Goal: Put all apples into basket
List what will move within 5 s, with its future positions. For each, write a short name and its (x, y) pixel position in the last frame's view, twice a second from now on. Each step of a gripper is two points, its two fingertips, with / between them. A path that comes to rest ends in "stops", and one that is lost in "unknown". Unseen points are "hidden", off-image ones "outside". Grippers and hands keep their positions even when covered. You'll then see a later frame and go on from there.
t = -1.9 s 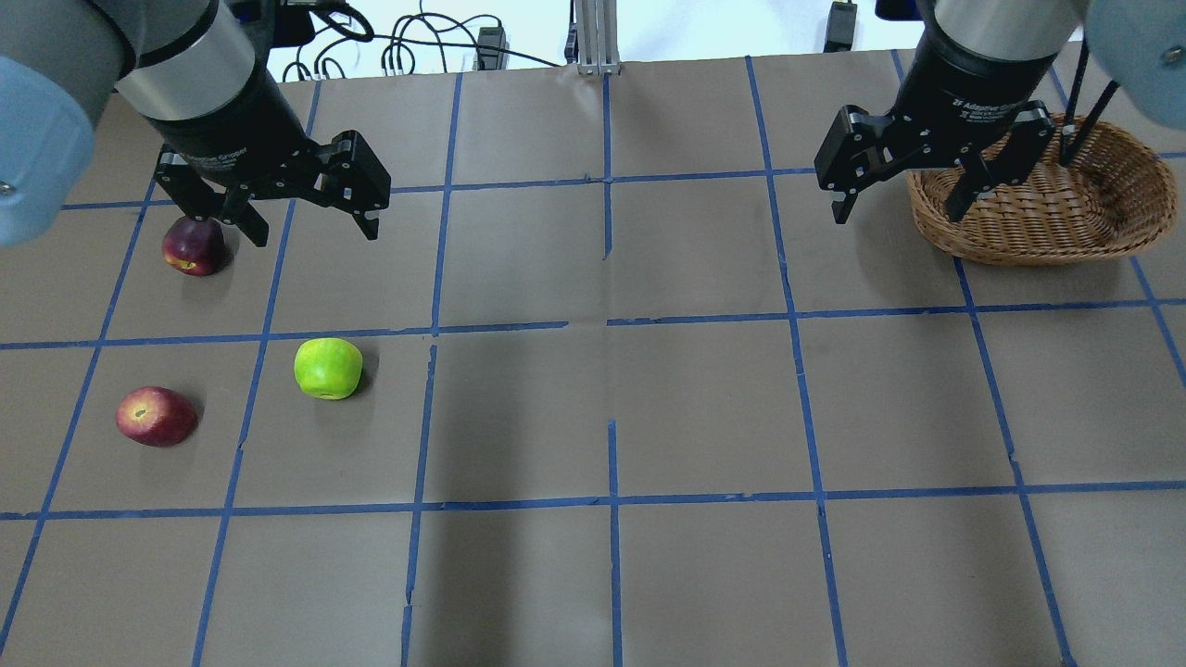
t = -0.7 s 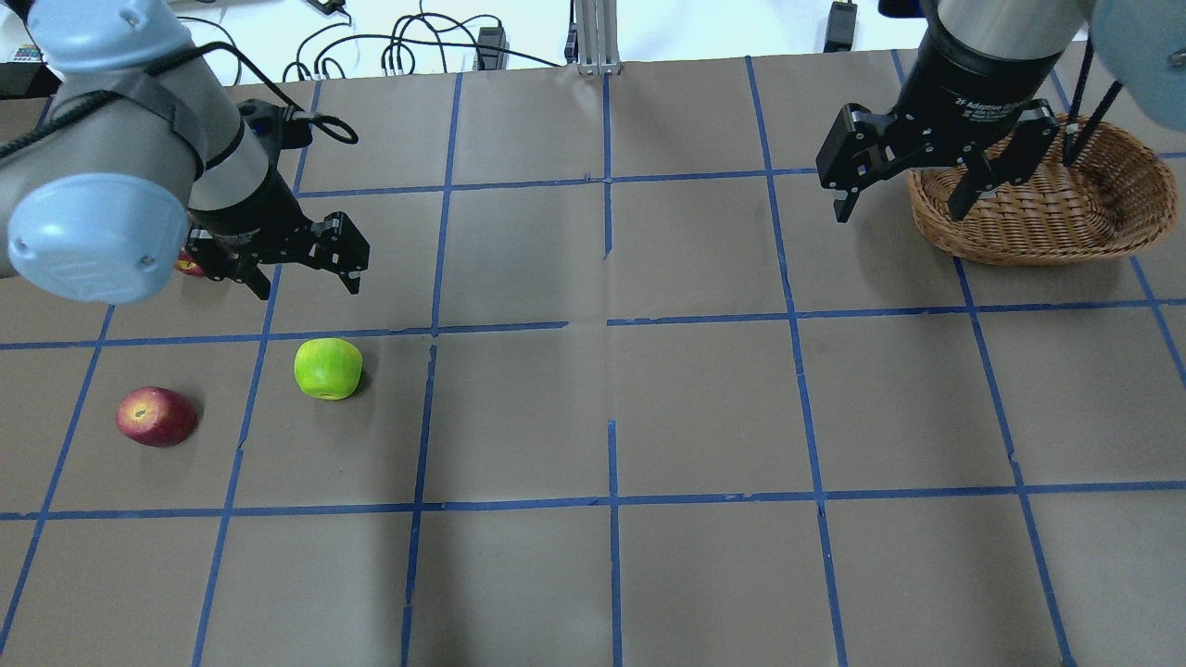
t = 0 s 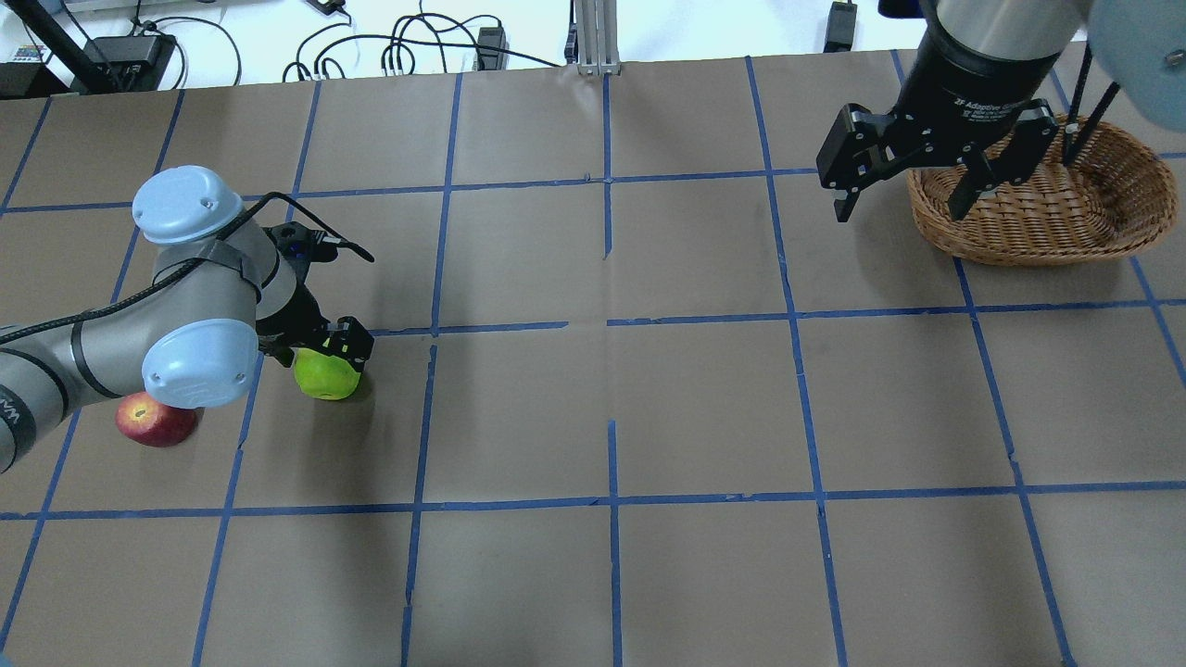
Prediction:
green apple: (328, 367) (331, 368) (372, 329) (478, 326) (584, 323) (615, 322) stops
robot's left gripper: (294, 360)/(360, 364) (309, 371)/(365, 374) (348, 335)/(404, 326) (509, 319)/(562, 297) (588, 332)/(642, 308) (562, 293)/(624, 265) (408, 241)/(480, 229) (228, 245)/(299, 250) (114, 303)/(178, 311) (106, 380)/(165, 384) (116, 403)/(174, 408)
robot's right gripper: (843, 215)/(947, 213) (845, 214)/(949, 212) (849, 212)/(953, 210) (853, 210)/(957, 210) (855, 210)/(959, 209) (885, 199)/(988, 203) (886, 161)/(985, 171) (789, 189)/(880, 190) (648, 239)/(723, 224) (590, 285)/(655, 271) (586, 316)/(649, 302)

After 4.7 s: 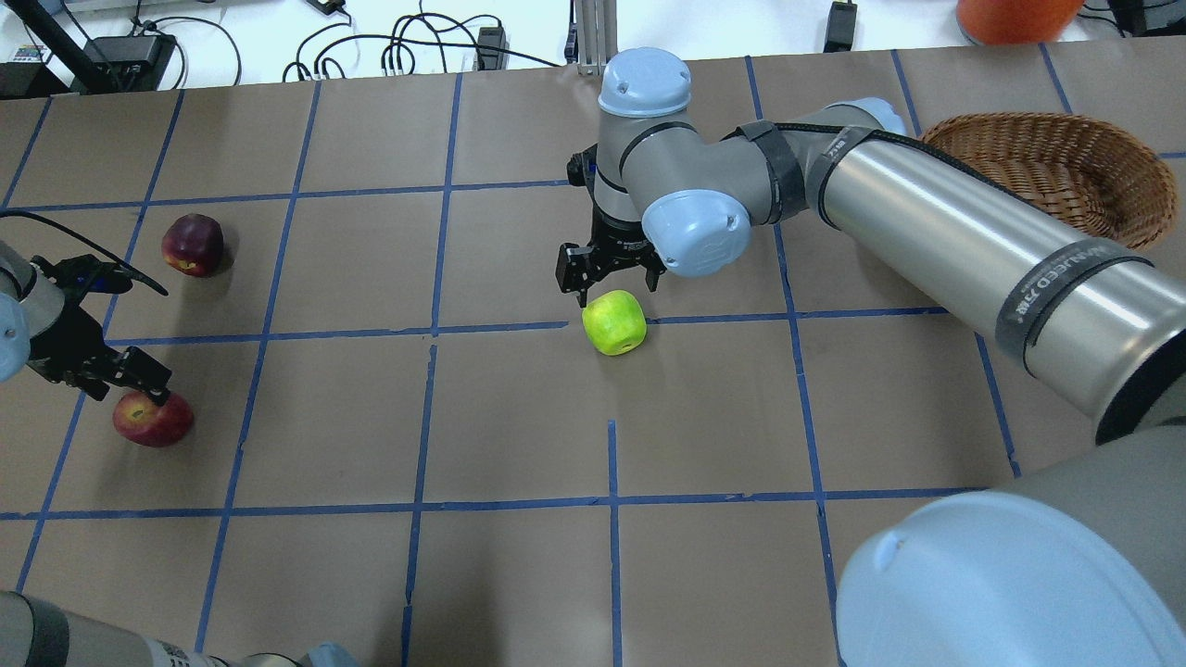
green apple: (613, 322) (620, 309) (628, 297) (656, 274) (847, 197) (1067, 165) (1114, 181) (1107, 178) (1119, 181) stops
red apple: (154, 415) (156, 416) (159, 416) (170, 403) (275, 312) (475, 278) (578, 289) (592, 289) stops
robot's left gripper: (108, 395)/(167, 400) (124, 406)/(181, 409) (134, 412)/(189, 412) (145, 403)/(190, 403) (246, 302)/(298, 296) (458, 286)/(506, 259) (558, 305)/(603, 270) (524, 274)/(577, 230) (359, 193)/(423, 161) (203, 179)/(267, 175) (150, 214)/(206, 222)
robot's right gripper: (584, 302)/(648, 288) (582, 327)/(644, 313) (579, 337)/(638, 322) (617, 279)/(674, 269) (818, 183)/(883, 181) (1029, 165)/(1099, 159) (1079, 183)/(1145, 174) (1077, 172)/(1152, 161) (967, 144)/(1041, 129) (752, 179)/(820, 180) (615, 226)/(682, 240)

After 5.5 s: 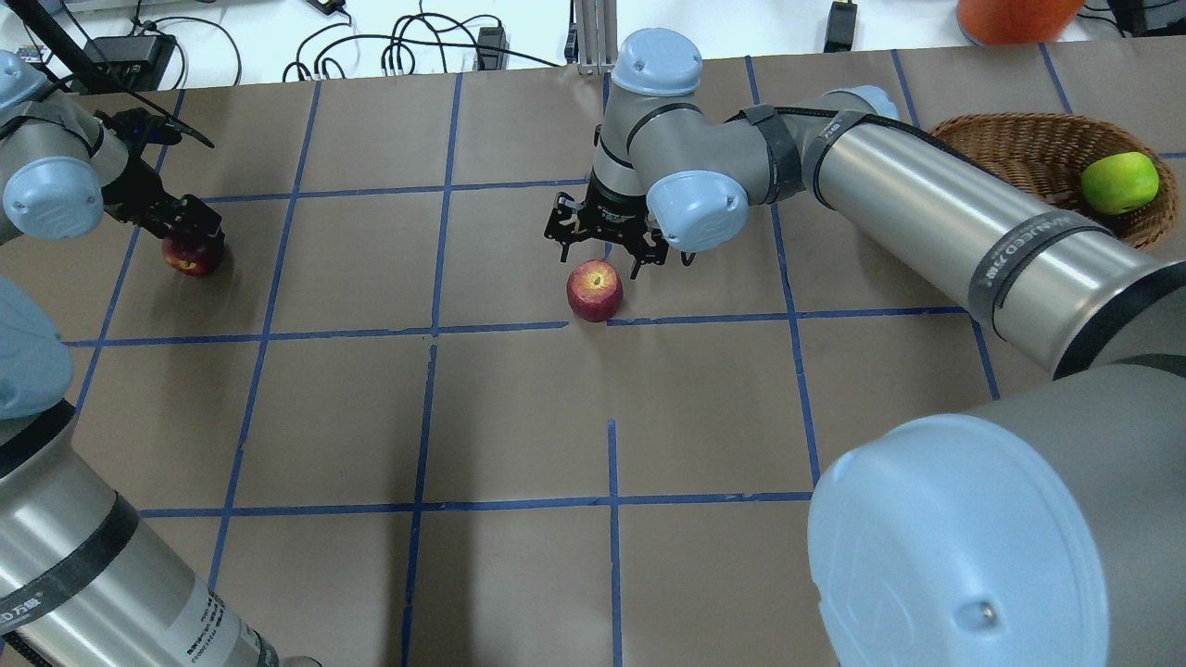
red apple: (595, 289) (595, 289) (598, 280) (712, 226) (874, 157) (994, 152) (1041, 180) (1045, 192) stops
dark red apple: (195, 245) (195, 245) (230, 237) (359, 255) (516, 287) (599, 318) (610, 326) stops
robot's left gripper: (165, 233)/(218, 240) (176, 240)/(224, 244) (206, 237)/(252, 234) (313, 247)/(365, 235) (482, 282)/(530, 261) (580, 328)/(626, 306) (570, 306)/(632, 277) (480, 300)/(559, 279) (367, 296)/(462, 288) (320, 244)/(417, 237) (308, 214)/(405, 208)
robot's right gripper: (569, 258)/(632, 273) (565, 283)/(627, 298) (572, 296)/(622, 308) (630, 218)/(684, 233) (825, 152)/(886, 160) (978, 159)/(1039, 159) (1008, 193)/(1064, 193) (1017, 204)/(1073, 205) (1025, 188)/(1097, 190) (896, 157)/(966, 147) (702, 218)/(766, 198)

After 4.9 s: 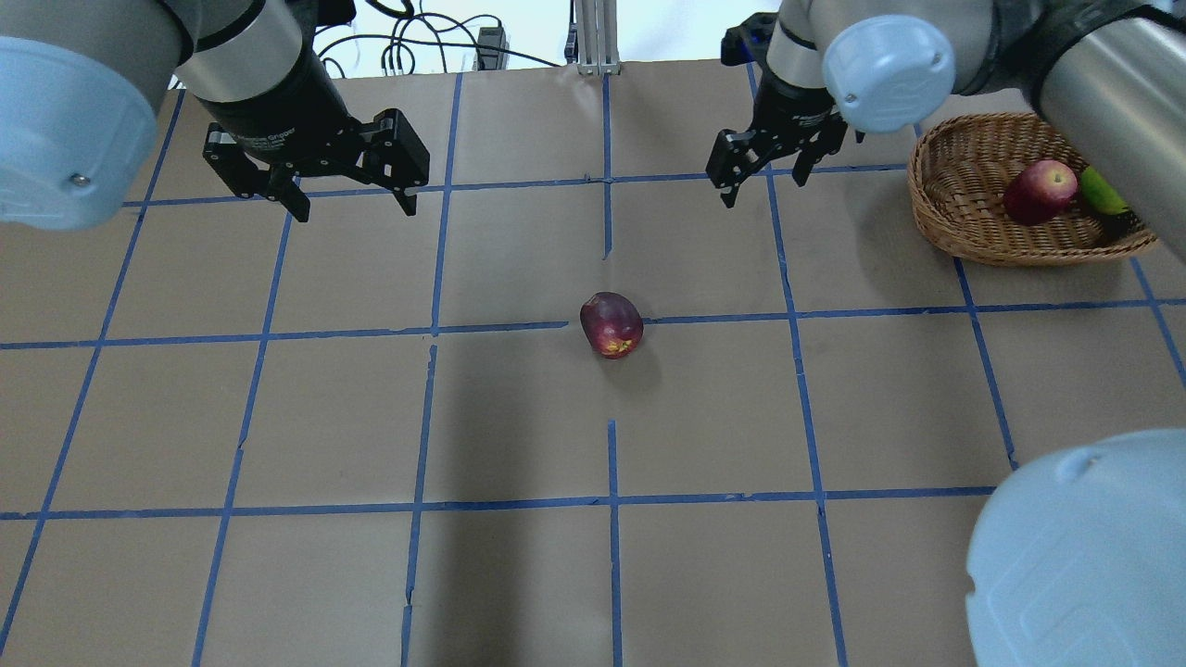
dark red apple: (612, 324) (612, 324) (612, 324) (612, 324) (614, 326) (618, 317) (706, 237) (891, 187) (1004, 183) (1000, 186) (992, 189)
robot's left gripper: (311, 214)/(408, 207) (288, 206)/(385, 201) (278, 196)/(376, 189) stops
robot's right gripper: (736, 200)/(801, 181) (632, 262)/(693, 238) (594, 306)/(651, 281) (585, 324)/(643, 300) (589, 344)/(646, 321) (594, 340)/(642, 323) (668, 255)/(718, 246) (861, 194)/(915, 192) (975, 184)/(1031, 180) (985, 201)/(1039, 197) (979, 194)/(1048, 189)

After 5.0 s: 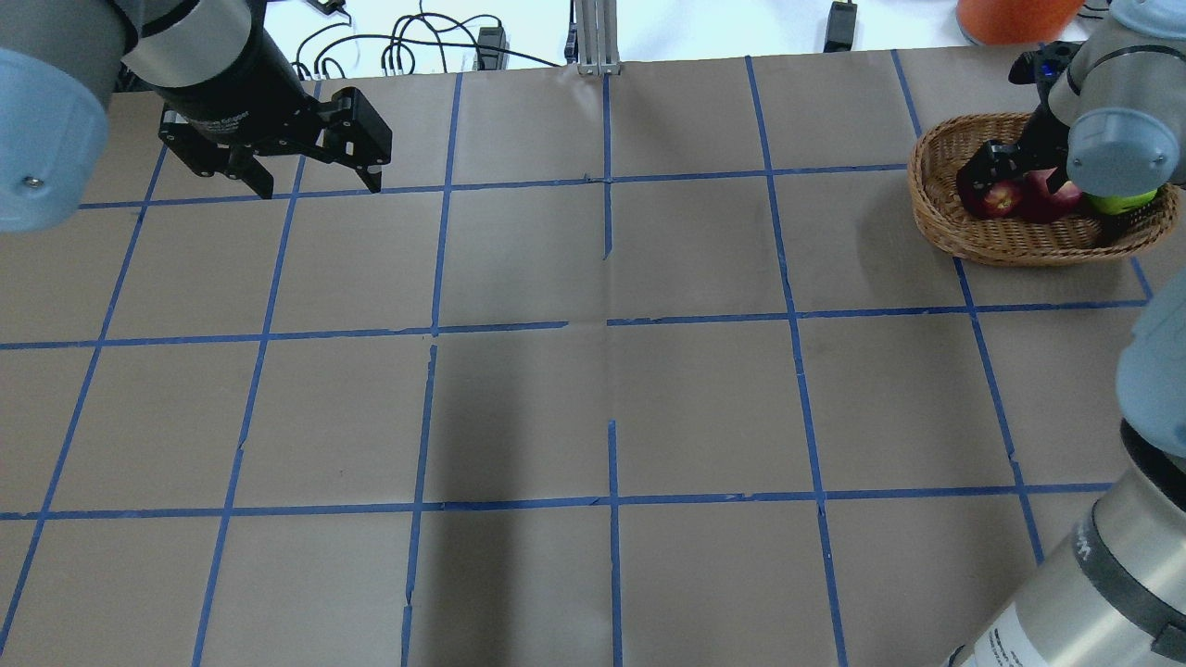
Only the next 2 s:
robot's right gripper: (979, 192)/(1048, 187) (978, 167)/(1053, 159) (921, 183)/(1008, 176) (837, 223)/(932, 215) (842, 227)/(940, 220)

